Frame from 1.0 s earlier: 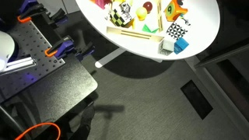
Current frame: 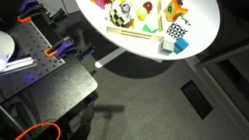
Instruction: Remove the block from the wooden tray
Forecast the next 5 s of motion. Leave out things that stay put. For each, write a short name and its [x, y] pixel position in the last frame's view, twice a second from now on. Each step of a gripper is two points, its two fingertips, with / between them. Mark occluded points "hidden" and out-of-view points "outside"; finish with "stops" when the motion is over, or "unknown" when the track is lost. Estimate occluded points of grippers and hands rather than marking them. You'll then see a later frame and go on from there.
black and white patterned block: [121, 14] [121, 14] [121, 14] [121, 14] [121, 14] [121, 15] [121, 15] [122, 16] [123, 10] [125, 1] hidden
robot gripper: outside outside outside outside outside outside [111, 5]/[130, 5] [115, 8]/[127, 9] [116, 2]/[128, 3] outside outside

